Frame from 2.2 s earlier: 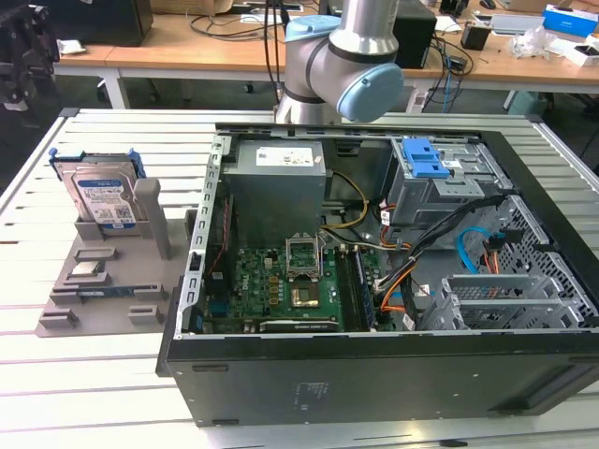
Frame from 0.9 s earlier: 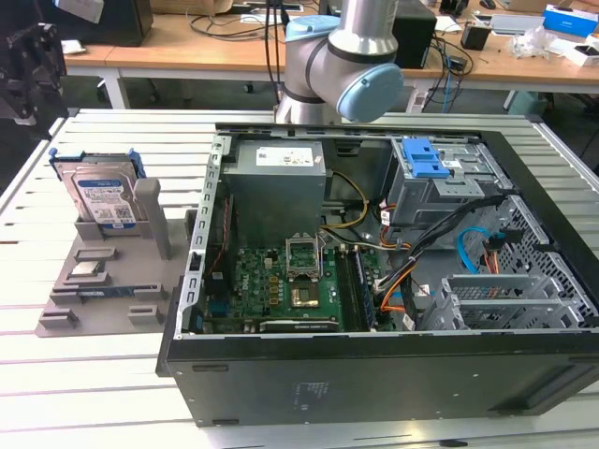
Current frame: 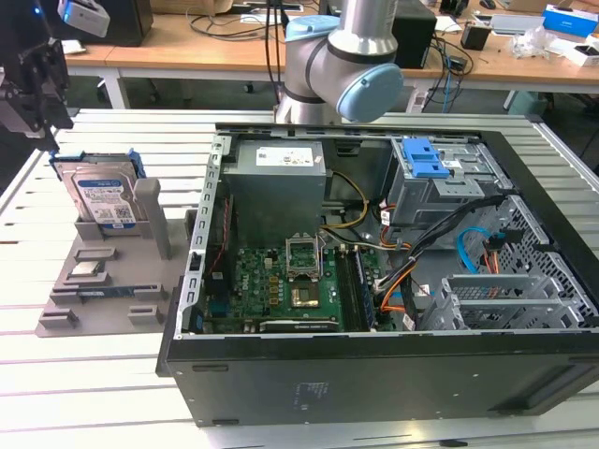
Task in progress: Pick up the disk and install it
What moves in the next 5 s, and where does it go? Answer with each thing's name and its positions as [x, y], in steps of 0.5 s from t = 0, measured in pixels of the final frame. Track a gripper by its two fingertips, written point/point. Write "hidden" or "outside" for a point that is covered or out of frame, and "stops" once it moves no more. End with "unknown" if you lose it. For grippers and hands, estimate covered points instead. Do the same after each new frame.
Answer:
gripper: [64, 130]/[51, 151] [74, 133]/[63, 154] [77, 140]/[66, 161] [80, 146]/[69, 167] [83, 152]/[73, 173] [85, 156]/[76, 177] [87, 160]/[77, 181] [88, 163]/[78, 184] [90, 167]/[80, 188] stops

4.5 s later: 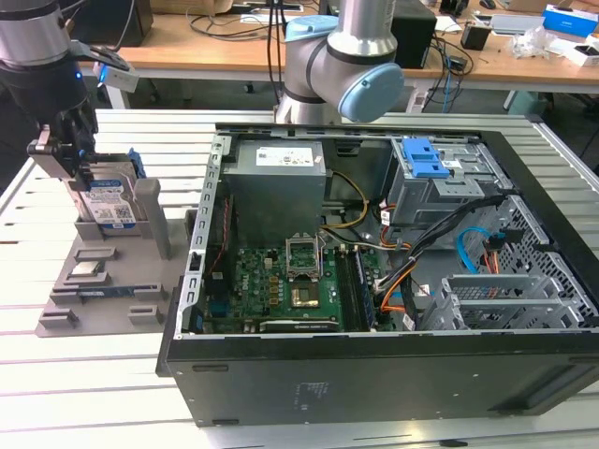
hard disk in blue caddy: [105, 193] [105, 192] [104, 191] [104, 188] [103, 185] [102, 183] [101, 179] [100, 175] [98, 171] [97, 167] [96, 162]
gripper: [90, 169]/[81, 190] [90, 172]/[82, 189] [89, 175]/[84, 188] [89, 175]/[84, 188] [89, 175]/[84, 188] [86, 164]/[80, 177] [85, 159]/[79, 172] [84, 154]/[77, 167] [82, 150]/[76, 162] [81, 145]/[75, 158] [79, 139]/[73, 151]

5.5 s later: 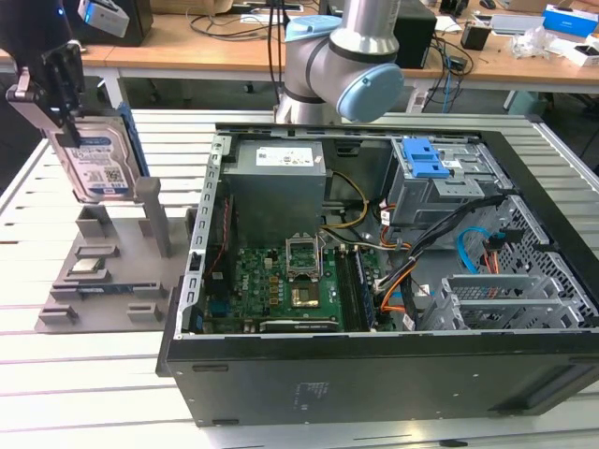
hard disk in blue caddy: [95, 156] [93, 152] [92, 148] [91, 144] [90, 139] [89, 134] [87, 128] [86, 123] [84, 116] [82, 108] [79, 100]
gripper: [78, 134]/[71, 146] [77, 129]/[70, 141] [75, 124]/[69, 137] [74, 119]/[67, 131] [73, 114]/[66, 126] [71, 109]/[64, 121] [70, 102]/[63, 115] [68, 95]/[61, 107] [66, 87]/[58, 99] [64, 80]/[56, 92] [62, 74]/[55, 85]

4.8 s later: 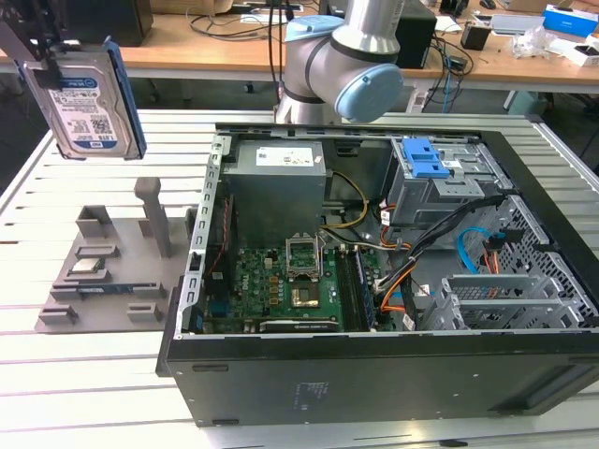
hard disk in blue caddy: [81, 103] [78, 97] [77, 91] [75, 84] [73, 76] [71, 69] [69, 62] [68, 54] [66, 46] [64, 40] [62, 33]
gripper: [63, 76]/[55, 87] [61, 70]/[54, 81] [60, 63]/[52, 75] [58, 57]/[50, 68] [56, 49]/[47, 60] [53, 40]/[45, 51] [51, 32]/[42, 43] [49, 24]/[40, 34] [47, 15]/[37, 26] [45, 9]/[35, 19] [43, 0]/[33, 10]

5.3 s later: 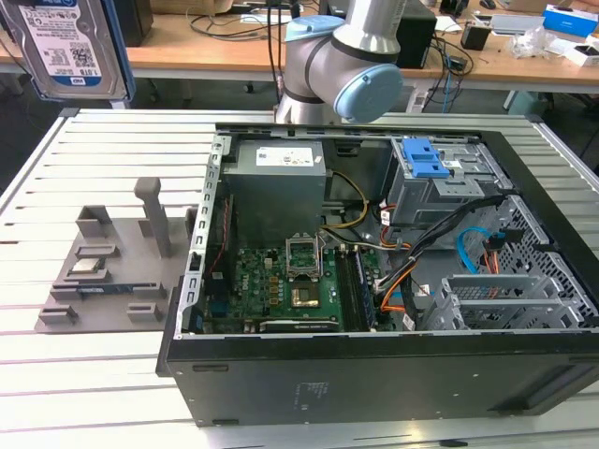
hard disk in blue caddy: [61, 28] [59, 19] [56, 10] [62, 10] [72, 10] [97, 10] [127, 11] [157, 11] [183, 12] [209, 12] [232, 12]
gripper: outside/[31, 3] outside outside outside outside outside outside outside outside outside outside

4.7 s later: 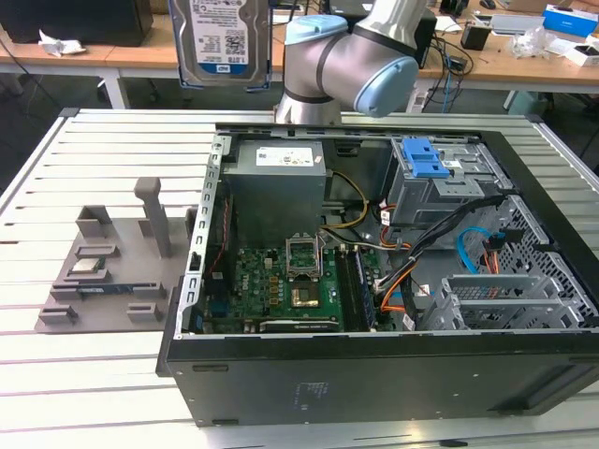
hard disk in blue caddy: [220, 12] [240, 12] [262, 13] [285, 13] [308, 13] [331, 14] [350, 14] [365, 15] [374, 15] [385, 16] [388, 16]
gripper: outside outside outside outside outside outside outside outside outside/[364, 0] outside/[374, 1] outside/[377, 1]

